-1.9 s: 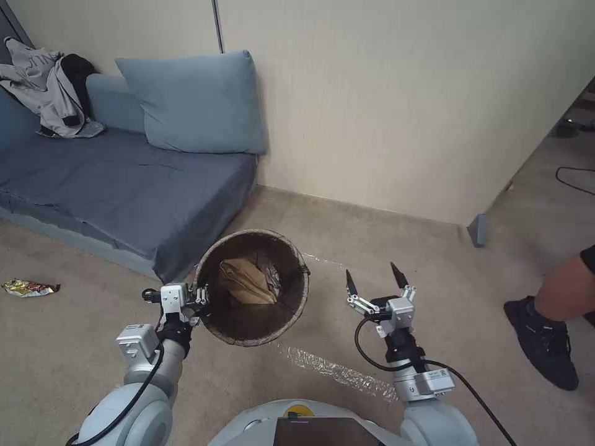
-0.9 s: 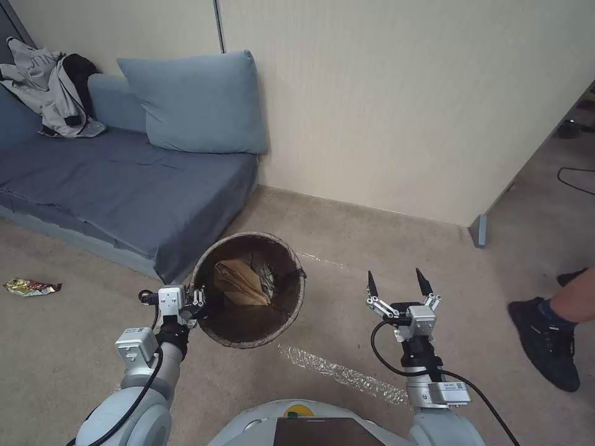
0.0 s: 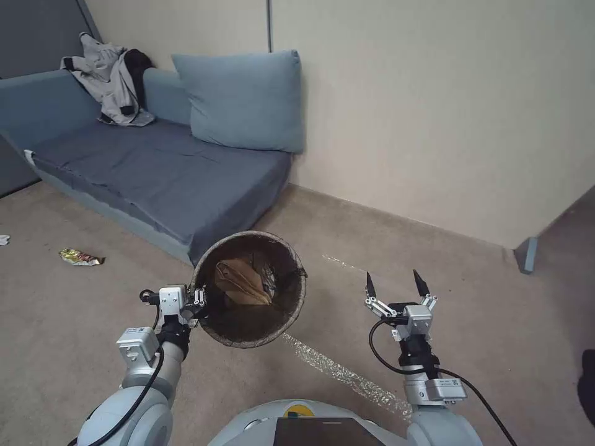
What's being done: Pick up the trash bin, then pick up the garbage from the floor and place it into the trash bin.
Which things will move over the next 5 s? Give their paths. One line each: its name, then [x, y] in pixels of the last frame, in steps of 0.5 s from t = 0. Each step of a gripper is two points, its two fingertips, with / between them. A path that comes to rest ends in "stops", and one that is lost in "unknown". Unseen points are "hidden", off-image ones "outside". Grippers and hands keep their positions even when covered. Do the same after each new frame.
crumpled gold foil snack wrapper: [81, 257] [116, 239] [150, 224] [180, 214] [209, 205] [236, 200] [262, 198] [287, 197] [312, 197] [326, 198] [328, 200]

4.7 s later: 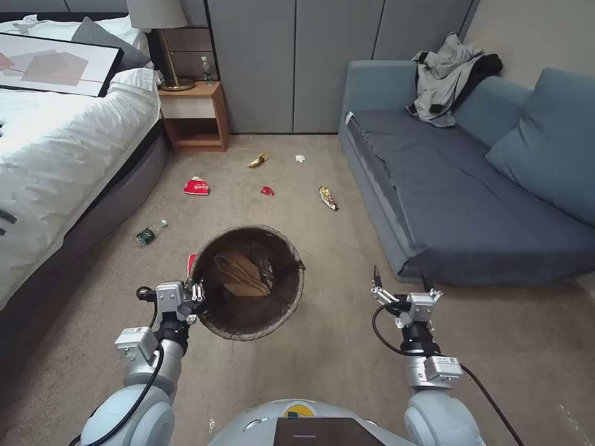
crumpled gold foil snack wrapper: [328, 198] [329, 201] [329, 203] [330, 208] [331, 217] [334, 229] [336, 243] [340, 260] [343, 278] [345, 287] [346, 294]
robot's right gripper: [419, 270]/[376, 268] [419, 271]/[376, 269] [419, 272]/[376, 269] [419, 272]/[375, 269] [418, 272]/[375, 269] [417, 273]/[374, 270] [415, 273]/[373, 270] [415, 273]/[372, 271] [414, 273]/[372, 271] [414, 273]/[371, 271] [405, 268]/[365, 268]

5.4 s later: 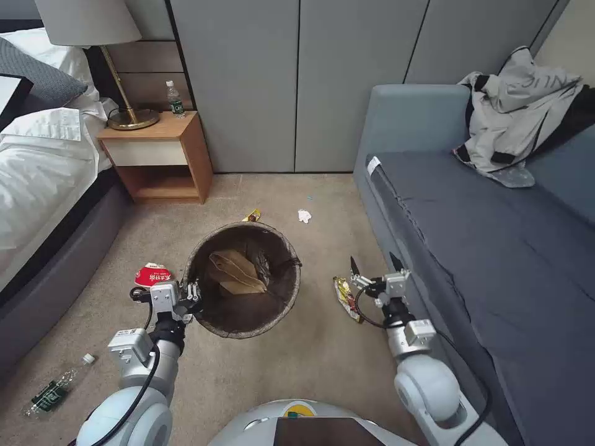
crumpled gold foil snack wrapper: [347, 299] [347, 299] [347, 299] [347, 299] [347, 299] [347, 299] [347, 299] [348, 299] [352, 300] [352, 283] [337, 243]
robot's right gripper: [387, 253]/[350, 258] [364, 257]/[334, 265] [360, 262]/[334, 270] [364, 276]/[339, 282] [363, 288]/[338, 294] [361, 292]/[337, 297] [362, 299]/[337, 304] [351, 303]/[340, 305] [346, 303]/[346, 303] [346, 289]/[346, 289] [332, 254]/[332, 254]

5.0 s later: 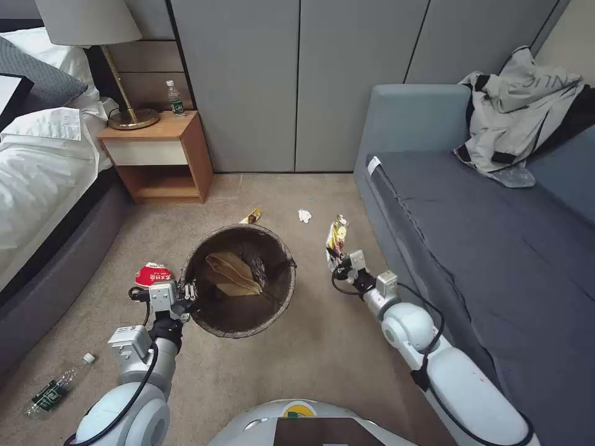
crumpled gold foil snack wrapper: [337, 243] [308, 227] [274, 228] [248, 246] [237, 258] [229, 274] [228, 297] [229, 297] [228, 297] stops
robot's right gripper: [332, 254]/[332, 254] [301, 230]/[301, 230] [261, 239]/[261, 239] [240, 257]/[239, 257] [232, 266]/[230, 269] [236, 260]/[221, 282] [243, 248]/[218, 283] [273, 197]/[245, 223] [324, 209]/[292, 228] [364, 230]/[327, 243] [390, 260]/[350, 267]

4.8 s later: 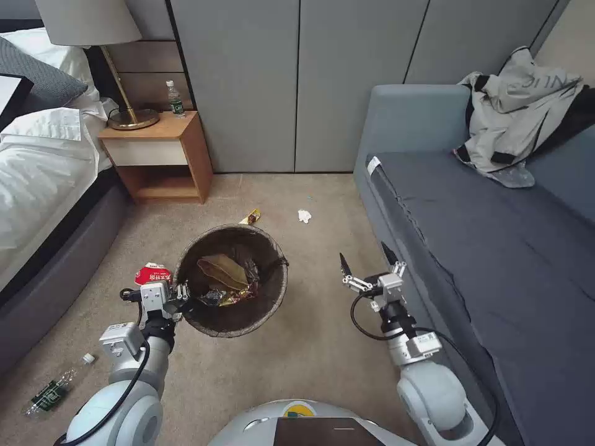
robot's right gripper: [382, 247]/[343, 257] [403, 268]/[361, 272] [399, 263]/[358, 267] [399, 263]/[358, 267] stops

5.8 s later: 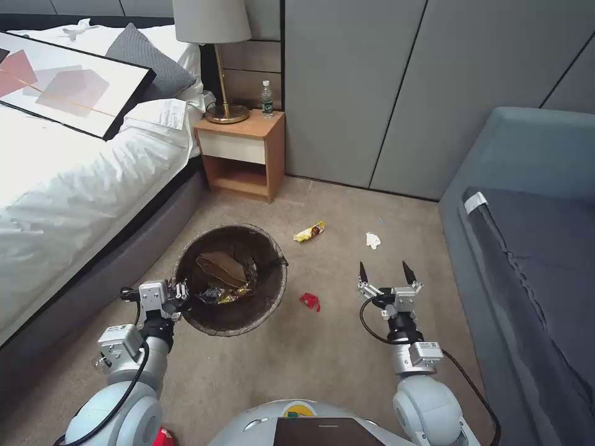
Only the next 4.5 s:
robot's right gripper: [402, 264]/[362, 264] [399, 261]/[359, 264] [376, 248]/[342, 257] [351, 257]/[325, 271] [341, 268]/[319, 283] [333, 276]/[313, 290] [328, 285]/[309, 301] [324, 293]/[305, 311] [324, 298]/[306, 314] [326, 303]/[309, 318]

